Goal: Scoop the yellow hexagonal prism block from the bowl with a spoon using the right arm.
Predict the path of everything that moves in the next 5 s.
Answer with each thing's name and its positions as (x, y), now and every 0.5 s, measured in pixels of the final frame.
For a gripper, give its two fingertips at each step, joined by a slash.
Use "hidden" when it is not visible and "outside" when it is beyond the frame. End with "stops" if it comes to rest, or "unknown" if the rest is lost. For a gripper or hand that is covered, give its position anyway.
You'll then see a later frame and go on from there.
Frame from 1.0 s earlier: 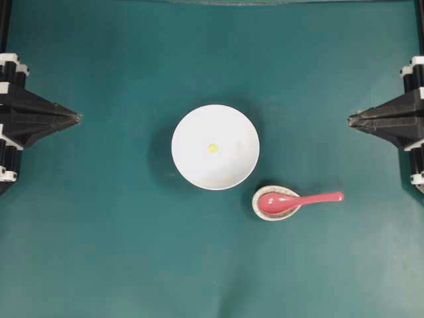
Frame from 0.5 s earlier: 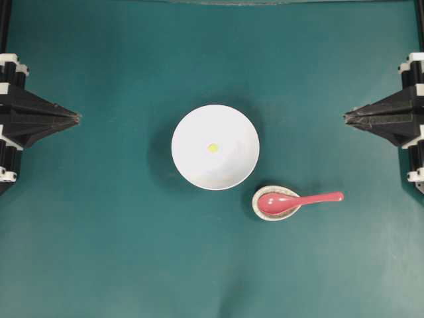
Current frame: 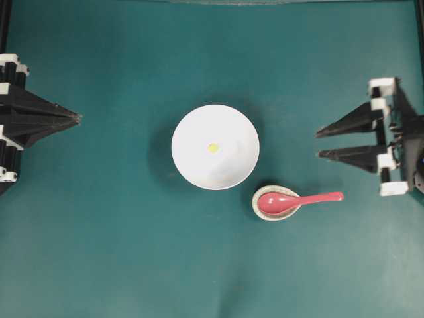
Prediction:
red spoon: (295, 201) (295, 201) (295, 201) (295, 201) (295, 201) (295, 201) (295, 201) (295, 201) (293, 195) (287, 183) (272, 159)
right gripper: (316, 135)/(317, 154) (298, 153)/(300, 170) (305, 172)/(305, 189) (304, 179)/(305, 196) (304, 185)/(305, 202) (303, 191)/(305, 207) (302, 192)/(304, 206) (302, 193)/(303, 206) (299, 189)/(300, 201) (296, 176)/(296, 191) (284, 151)/(283, 165)

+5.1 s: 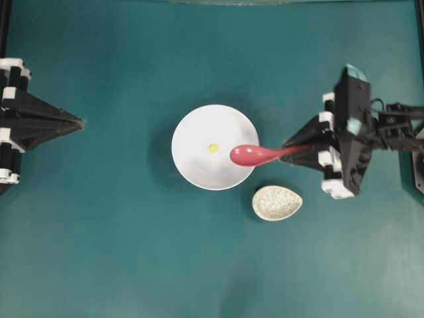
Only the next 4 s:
red spoon: (268, 154) (255, 145) (244, 146) (238, 146) (224, 140) (214, 133) (211, 125) (210, 114) (243, 117)
yellow hexagonal block: (213, 148) (213, 148) (213, 148) (209, 146) (197, 140) (188, 134) (186, 127) (185, 116) (215, 118)
right gripper: (282, 145)/(280, 159) (269, 136)/(267, 148) (255, 137)/(253, 148) (248, 137)/(246, 148) (234, 131)/(232, 142) (224, 125)/(222, 135) (222, 117)/(221, 129) (224, 106)/(222, 119) (255, 109)/(253, 125)

